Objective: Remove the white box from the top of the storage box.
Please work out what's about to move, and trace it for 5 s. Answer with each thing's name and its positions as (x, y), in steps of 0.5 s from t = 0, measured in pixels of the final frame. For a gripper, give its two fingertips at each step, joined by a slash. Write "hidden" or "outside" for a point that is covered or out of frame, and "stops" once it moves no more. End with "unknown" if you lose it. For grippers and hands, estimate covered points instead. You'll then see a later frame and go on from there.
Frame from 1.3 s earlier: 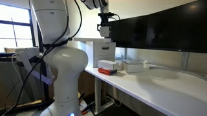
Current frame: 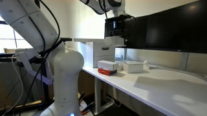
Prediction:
small white box: (114, 41) (126, 45) (146, 51) (169, 56) (183, 64) (184, 73) (181, 82) (179, 89) (178, 93) stops
gripper: (125, 45)/(115, 45) (136, 48)/(125, 49) (151, 52)/(138, 52) (174, 55)/(157, 56) (189, 64)/(170, 65) (189, 72)/(171, 72) (185, 80)/(167, 80) (184, 88)/(164, 86) (182, 87)/(163, 85) (182, 77)/(164, 77) (168, 64)/(152, 64)

